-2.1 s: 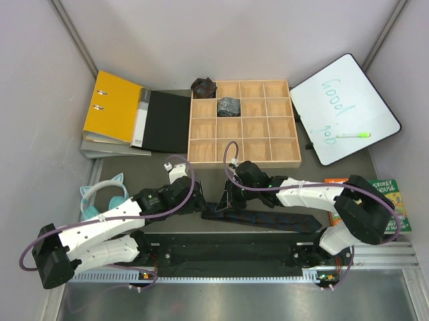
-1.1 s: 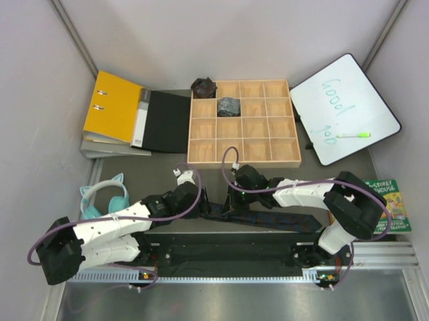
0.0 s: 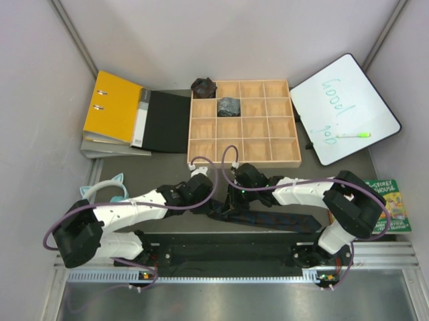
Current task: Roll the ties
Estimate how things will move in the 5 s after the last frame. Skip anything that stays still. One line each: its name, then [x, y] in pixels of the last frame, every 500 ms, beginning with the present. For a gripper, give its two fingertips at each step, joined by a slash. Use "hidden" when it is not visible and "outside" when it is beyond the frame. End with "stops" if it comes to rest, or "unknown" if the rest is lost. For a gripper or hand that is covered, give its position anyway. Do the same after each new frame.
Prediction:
robot's left gripper: [210, 209]/[212, 209] [206, 210]/[208, 210] [208, 210]/[210, 210] [213, 211]/[215, 211] [220, 212]/[222, 213] [224, 214]/[226, 214] [221, 213]/[236, 217] [208, 204]/[230, 208] [190, 206]/[211, 207] [191, 208]/[211, 208] [195, 209]/[215, 209]
robot's right gripper: [222, 212]/[222, 212] [222, 211]/[222, 211] [215, 213]/[215, 213] [215, 213]/[216, 213] [224, 213]/[225, 213] [239, 207]/[241, 207] [245, 207]/[247, 208] [237, 203]/[240, 204] [224, 205]/[227, 205] [223, 206]/[225, 206] [228, 212]/[230, 212]

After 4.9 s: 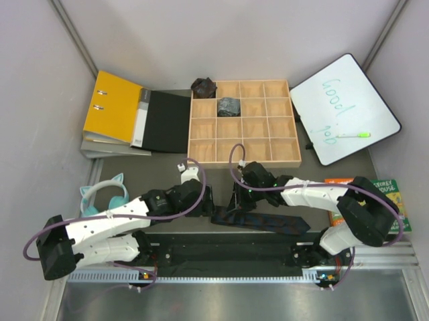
dark blue patterned tie: [258, 221] [258, 221] [258, 221] [257, 220] [249, 219] [245, 219] stops
robot's left gripper: [194, 208]/[214, 208] [203, 210]/[220, 211] [208, 215]/[221, 215] [218, 216]/[222, 216] [204, 208]/[208, 208] [196, 205]/[200, 206] [201, 204]/[205, 206] [213, 208]/[216, 210] [218, 211]/[221, 214] [221, 216]/[227, 220] [224, 213]/[238, 221]
robot's right gripper: [227, 211]/[229, 211] [228, 212]/[230, 213] [229, 213]/[231, 213] [229, 213]/[231, 213] [230, 208]/[233, 208] [233, 207]/[235, 208] [245, 204]/[247, 204] [253, 202]/[256, 202] [258, 204]/[260, 204] stops

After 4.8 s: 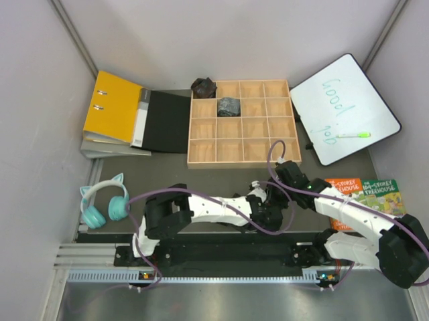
dark blue patterned tie: [242, 219] [242, 219] [242, 219] [242, 219] [242, 219] [242, 219] [242, 219] [239, 217] [228, 212] [221, 211] [217, 210]
robot's left gripper: [222, 215]/[233, 222] [220, 206]/[238, 212] [196, 197]/[215, 199] [194, 202]/[211, 202] [197, 204]/[212, 204] [200, 210]/[214, 211] [206, 214]/[217, 214] [214, 213]/[215, 213] [198, 206]/[199, 206] [195, 203]/[196, 203] [203, 204]/[204, 204]
robot's right gripper: [259, 205]/[261, 206] [253, 202]/[256, 203] [237, 208]/[240, 209] [223, 213]/[225, 214] [222, 212]/[223, 212] [223, 212]/[224, 212] [224, 212]/[225, 213] [224, 212]/[225, 213] [231, 206]/[233, 207] [236, 208]/[238, 209] [245, 205]/[247, 206]

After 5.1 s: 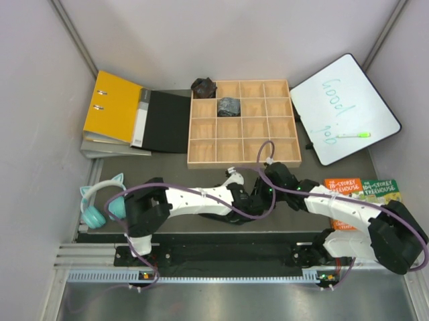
robot's left gripper: [206, 205]/[207, 206] [208, 207]/[209, 207] [203, 204]/[203, 204] [202, 204]/[203, 204] [211, 206]/[212, 207] [217, 210]/[218, 211] [216, 212]/[226, 219] [218, 205]/[241, 215] [175, 206]/[198, 205] [174, 204]/[190, 201] [174, 193]/[188, 188]
robot's right gripper: [246, 204]/[249, 205] [251, 204]/[254, 205] [251, 204]/[254, 205] [251, 204]/[255, 206] [255, 202]/[259, 204] [258, 202]/[262, 204] [259, 205]/[263, 206] [252, 195]/[256, 197] [233, 181]/[237, 182] [207, 181]/[210, 182] [199, 191]/[201, 192]

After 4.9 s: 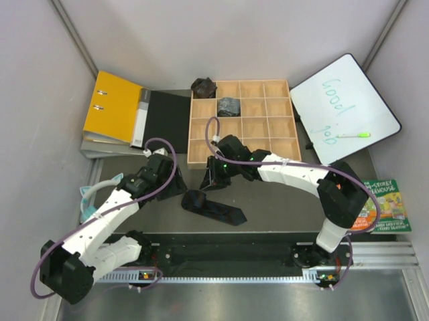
robot's left gripper: [172, 194]/[187, 189] [176, 194]/[190, 189] [180, 199]/[195, 194] [184, 201]/[196, 198] [190, 201]/[192, 200] [186, 201]/[189, 200] [185, 196]/[189, 196] [188, 193]/[191, 193] [197, 199]/[200, 201] [203, 206]/[205, 207] [206, 205]/[218, 215]
robot's right gripper: [200, 190]/[203, 190] [200, 200]/[201, 200] [204, 206]/[206, 206] [206, 206]/[207, 206] [206, 206]/[207, 206] [208, 208]/[209, 208] [217, 202]/[219, 202] [242, 200]/[244, 200] [247, 199]/[249, 200] [251, 199]/[252, 199] [251, 199]/[253, 200]

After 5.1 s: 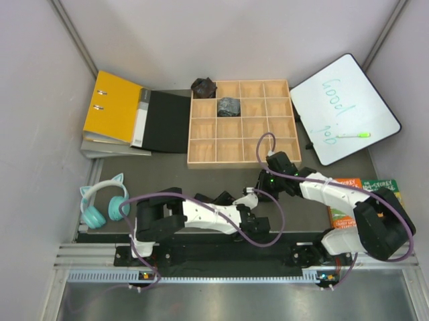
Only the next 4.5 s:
robot's left gripper: [208, 205]/[222, 216] [214, 199]/[232, 207] [194, 214]/[194, 214] [188, 226]/[188, 226] [196, 220]/[196, 220] [198, 214]/[198, 214] [196, 212]/[196, 212] [192, 215]/[193, 215] [184, 208]/[190, 207] [178, 183]/[185, 181]
robot's right gripper: [251, 199]/[253, 199] [250, 198]/[251, 198] [230, 187]/[233, 187] [211, 188]/[215, 188] [209, 195]/[213, 195] [204, 199]/[208, 199] [204, 199]/[208, 199] [213, 186]/[218, 187] [217, 189]/[218, 190] [223, 207]/[223, 207]

